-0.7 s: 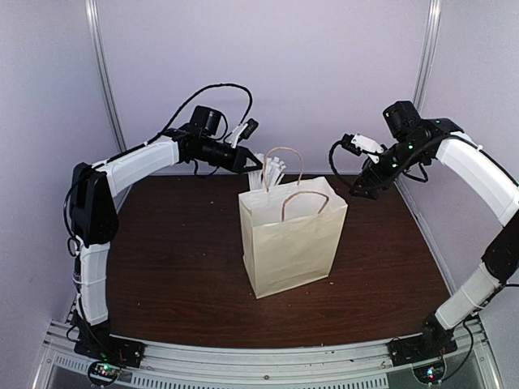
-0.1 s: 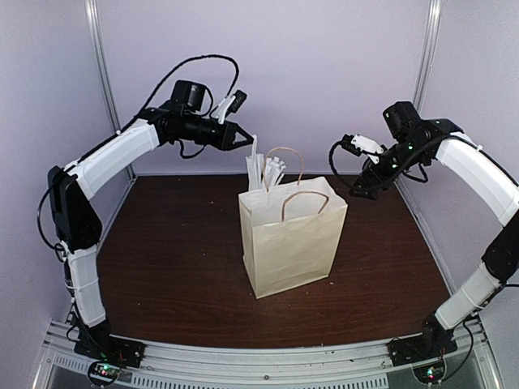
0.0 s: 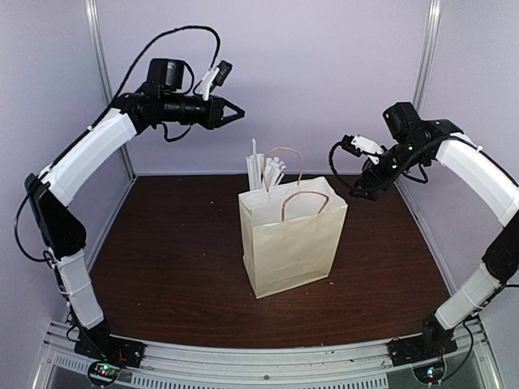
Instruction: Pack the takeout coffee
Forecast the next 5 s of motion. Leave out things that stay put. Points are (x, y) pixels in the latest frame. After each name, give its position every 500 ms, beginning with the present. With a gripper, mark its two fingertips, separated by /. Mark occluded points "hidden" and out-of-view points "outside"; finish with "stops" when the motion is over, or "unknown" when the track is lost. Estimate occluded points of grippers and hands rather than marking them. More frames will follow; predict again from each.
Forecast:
white paper-wrapped straw: (256, 177) (259, 188) (259, 193) (259, 193) (259, 193) (260, 193) (253, 164) (240, 135) (229, 124) (234, 152) (247, 196)
robot's left gripper: (244, 116)/(244, 116) (214, 91)/(222, 94) (247, 162)/(257, 167) (262, 164)/(268, 167) (266, 166)/(270, 168) (270, 170)/(270, 170) (258, 130)/(258, 130) (235, 91)/(235, 91) (213, 78)/(213, 78) (255, 142)/(264, 145) (217, 126)/(235, 135)
robot's right gripper: (351, 194)/(364, 171) (355, 189)/(368, 165) (357, 192)/(371, 168) (353, 199)/(366, 176) (353, 199)/(366, 177) (353, 199)/(366, 176) (352, 198)/(366, 175) (353, 199)/(367, 176) (359, 193)/(374, 169) (369, 188)/(384, 162) (378, 176)/(399, 156)

